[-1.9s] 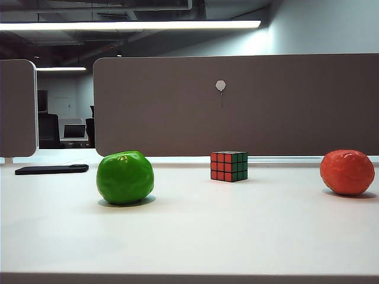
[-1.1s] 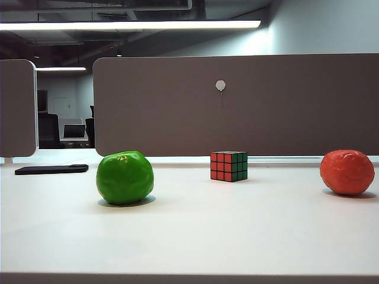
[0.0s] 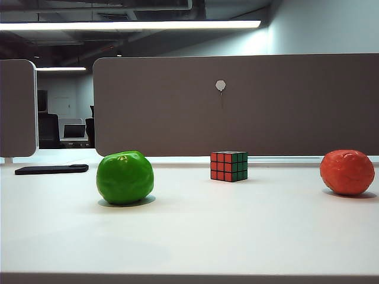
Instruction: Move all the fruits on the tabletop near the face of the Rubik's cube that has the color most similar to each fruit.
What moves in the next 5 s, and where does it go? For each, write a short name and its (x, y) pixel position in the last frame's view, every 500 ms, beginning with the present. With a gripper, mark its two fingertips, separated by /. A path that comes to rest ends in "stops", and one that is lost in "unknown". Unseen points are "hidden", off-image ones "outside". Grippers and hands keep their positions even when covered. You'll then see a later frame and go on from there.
robot's left gripper: outside outside outside (181, 86)/(186, 82) (233, 89)/(253, 76) (269, 125)/(304, 109) (289, 124)/(327, 111) (300, 137)/(340, 126) (310, 147)/(351, 137) (315, 151)/(357, 142) (321, 164)/(364, 155)

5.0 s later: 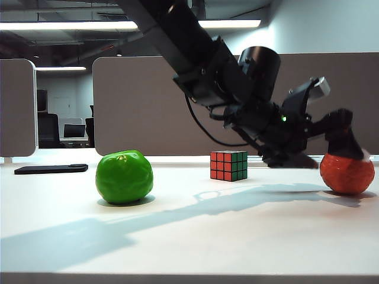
orange fruit: (347, 172) (341, 170) (337, 170) (310, 167) (301, 167) (298, 166) (300, 166) (302, 165) stops
robot's left gripper: (321, 164)/(364, 155) (323, 166)/(366, 156) (321, 173)/(364, 165) (300, 178)/(343, 170) (281, 171)/(323, 165) (277, 173)/(319, 168) (278, 168)/(316, 164) (277, 155)/(314, 150) (282, 140)/(322, 132) (283, 155)/(323, 148) (286, 157)/(321, 151)

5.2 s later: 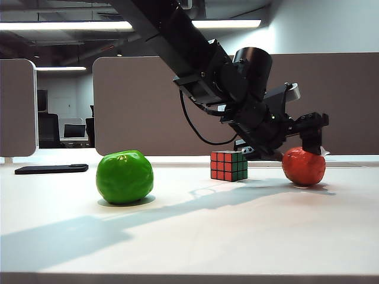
orange fruit: (304, 166) (304, 166) (301, 166) (294, 162) (289, 160) (285, 158) (273, 158) (271, 157) (270, 157) (280, 157) (280, 157)
robot's left gripper: (287, 158)/(320, 152) (288, 159)/(316, 153) (284, 160)/(313, 155) (263, 181)/(291, 178) (272, 130)/(304, 121) (251, 127)/(285, 120) (261, 124)/(294, 117) (251, 136)/(283, 133) (247, 138)/(278, 135) (260, 143)/(292, 140) (266, 143)/(298, 139)

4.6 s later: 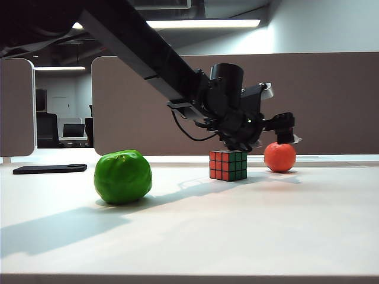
robot's left gripper: (263, 143)/(295, 139) (266, 143)/(298, 139) (274, 143)/(285, 142) (269, 72)/(273, 71) (195, 15)/(195, 15) outside outside outside outside outside outside

